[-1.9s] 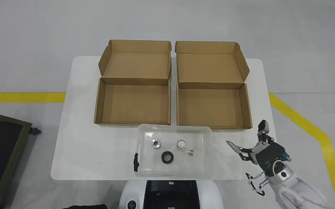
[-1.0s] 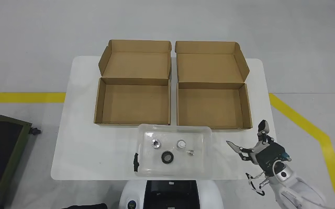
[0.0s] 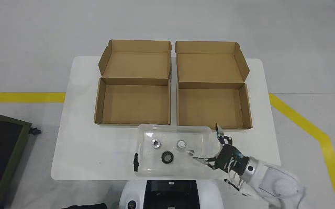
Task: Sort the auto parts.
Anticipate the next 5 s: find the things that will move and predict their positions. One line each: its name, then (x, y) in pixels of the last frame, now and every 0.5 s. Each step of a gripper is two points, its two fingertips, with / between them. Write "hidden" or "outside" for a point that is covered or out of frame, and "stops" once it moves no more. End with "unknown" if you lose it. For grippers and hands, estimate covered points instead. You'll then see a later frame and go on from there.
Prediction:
white plastic bottle: (181, 145) (181, 145) (181, 145) (181, 145) (181, 145) (181, 144) (172, 138) (182, 110) (189, 93) (188, 96) (188, 107)
robot's right gripper: (192, 160)/(212, 125) (176, 172)/(187, 134) (176, 168)/(184, 133) (175, 158)/(181, 134) (176, 150)/(179, 139) (176, 150)/(178, 138) (166, 144)/(170, 129) (174, 116)/(180, 98) (188, 100)/(196, 79) (182, 104)/(189, 86) (182, 115)/(188, 102)

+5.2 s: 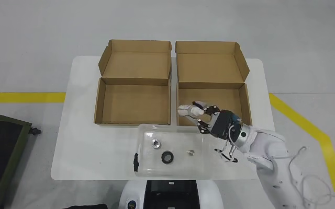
small metal part with yellowish end: (191, 153) (191, 153) (191, 153) (191, 153) (191, 153) hidden hidden hidden hidden (191, 153) (186, 148)
robot's right gripper: (185, 115)/(191, 104) (188, 109)/(194, 100) (187, 107)/(192, 99) (186, 109)/(192, 99) (183, 116)/(199, 87) (182, 139)/(194, 99) (183, 165)/(188, 126) (190, 168)/(193, 132) (191, 162)/(191, 142) (189, 157)/(189, 148) (184, 153)/(184, 149)

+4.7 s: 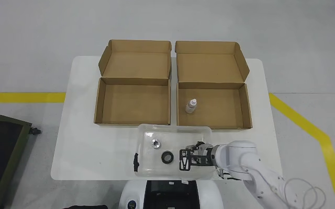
small metal part with yellowish end: (191, 153) (182, 145) (174, 128) (183, 104) (187, 89) (177, 104) (175, 115) (197, 113) (208, 109) hidden hidden
robot's right gripper: (189, 154)/(189, 150) (181, 147)/(182, 143) (174, 132)/(176, 126) (180, 103)/(184, 95) (190, 93)/(195, 84) (174, 111)/(177, 103) (173, 119)/(175, 113) (194, 114)/(196, 109) (208, 110)/(210, 107) (204, 107)/(206, 104) (202, 108)/(203, 105)

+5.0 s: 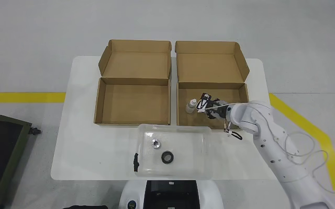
black cylindrical part: (167, 157) (167, 157) (167, 157) (167, 157) (167, 157) (167, 157) (167, 156) (166, 153) (167, 142) (170, 126) (189, 100)
robot's right gripper: (202, 108)/(203, 105) (198, 116)/(209, 91) (192, 138)/(204, 103) (179, 165)/(183, 130) (175, 169)/(176, 141) (169, 172)/(169, 144) (164, 164)/(164, 148) (164, 162)/(164, 147) (162, 153)/(165, 135) (164, 137)/(170, 115) (182, 111)/(195, 84)

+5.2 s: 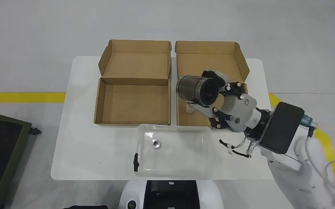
black cylindrical part: (197, 90) (198, 86) (183, 94) (168, 101) (153, 108) (140, 107) (136, 108) stops
robot's right gripper: (190, 103)/(204, 75) (191, 98)/(206, 70) (175, 105)/(187, 79) (159, 115)/(168, 93) (145, 118)/(152, 100) (134, 114)/(139, 99) (127, 114)/(132, 100) (128, 114)/(133, 101) (128, 117)/(136, 93) (127, 128)/(135, 91) (144, 160)/(146, 120)

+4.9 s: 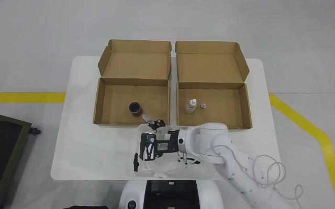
silver metal cylinder: hidden hidden (156, 144) (156, 144) (156, 144) (154, 141) (154, 132) (159, 116) (165, 102) (170, 95) (159, 103)
robot's right gripper: (141, 158)/(143, 117) (151, 164)/(151, 127) (154, 163)/(154, 131) (153, 154)/(154, 134) (152, 149)/(152, 139) (150, 148)/(151, 136) (147, 139)/(149, 125) (150, 126)/(155, 108) (160, 110)/(168, 89) (166, 103)/(175, 82) (155, 108)/(162, 90)

